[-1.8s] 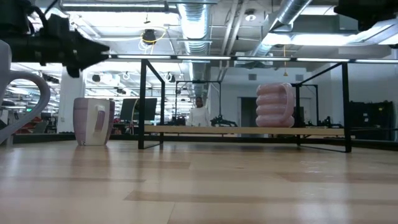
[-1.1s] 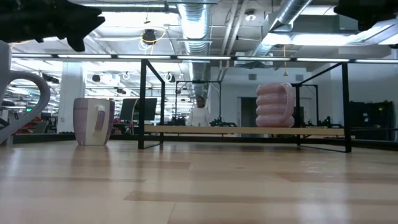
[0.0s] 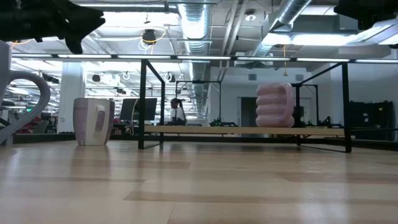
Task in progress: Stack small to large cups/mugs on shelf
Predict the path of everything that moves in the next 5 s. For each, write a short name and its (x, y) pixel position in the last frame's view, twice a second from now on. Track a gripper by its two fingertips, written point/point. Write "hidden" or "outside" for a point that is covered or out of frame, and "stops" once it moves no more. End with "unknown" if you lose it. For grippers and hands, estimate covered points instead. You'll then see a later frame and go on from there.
robot's left gripper: (106, 20)/(104, 15) (106, 15)/(105, 10) (125, 17)/(127, 13) (115, 11)/(118, 8) (117, 16)/(121, 12) (120, 25)/(124, 21) (121, 37)/(125, 32) (122, 37)/(126, 32) (117, 54)/(122, 51) (108, 75)/(113, 72) (89, 101)/(96, 99)

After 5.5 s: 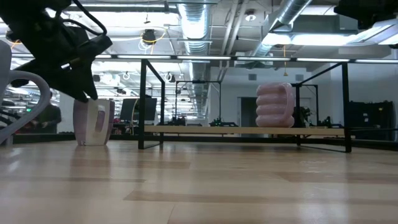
robot's left gripper: (89, 101)/(96, 99) (93, 100)/(100, 98) (100, 106)/(117, 99) (98, 111)/(119, 103) (86, 116)/(109, 109) (79, 117)/(103, 111) (66, 119)/(91, 115) (65, 118)/(89, 117) (68, 119)/(92, 116) (74, 118)/(97, 116) (74, 118)/(97, 116)

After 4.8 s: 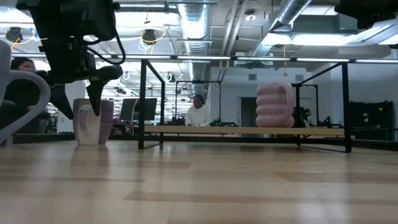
purple and white mug: (93, 122) (93, 122) (93, 122) (93, 118) (97, 110) (101, 98) (117, 66) (137, 47) (160, 36) (186, 35) (207, 47)
robot's left gripper: (74, 118)/(97, 116) (76, 118)/(94, 116) (84, 116)/(91, 115) (85, 116)/(89, 115) (88, 104)/(92, 104) (93, 90)/(98, 89) (107, 57)/(111, 56) (131, 33)/(134, 32) (158, 24)/(161, 22) (176, 28)/(179, 26) (195, 40)/(198, 38)

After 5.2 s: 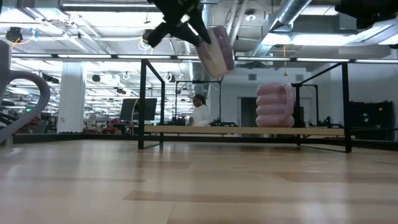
purple and white mug: (215, 52) (224, 69) (227, 80) (226, 86) (226, 93) (226, 96) (225, 96) (227, 104) (229, 104) (232, 105) (233, 105)
robot's left gripper: (205, 46)/(209, 43) (228, 60)/(231, 58) (221, 71)/(225, 70) (219, 77)/(223, 76) (225, 89)/(229, 87) (224, 88)/(228, 87) (223, 88)/(227, 86) (226, 97)/(230, 96) (226, 98)/(230, 97) (225, 99)/(232, 97) (226, 100)/(235, 96)

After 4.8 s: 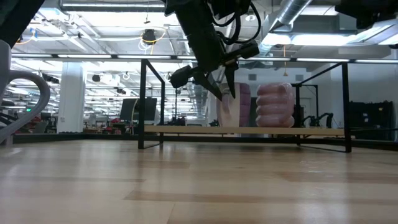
robot's left gripper: (224, 100)/(234, 97) (230, 98)/(240, 94) (233, 97)/(244, 92) (236, 95)/(247, 90) (237, 95)/(248, 90) (241, 93)/(252, 87) (236, 96)/(246, 92) (238, 95)/(249, 90) (237, 97)/(248, 91) (248, 90)/(260, 84) (231, 87)/(241, 86)

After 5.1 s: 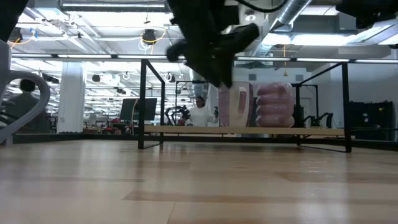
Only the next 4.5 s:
robot's left gripper: (220, 85)/(230, 85) (184, 57)/(191, 60) (170, 66)/(174, 69) (164, 74)/(167, 77) (154, 41)/(155, 41) (120, 31)/(113, 25) (80, 24)/(64, 16) (48, 25)/(27, 19) (12, 24)/outside (33, 46)/(12, 42)

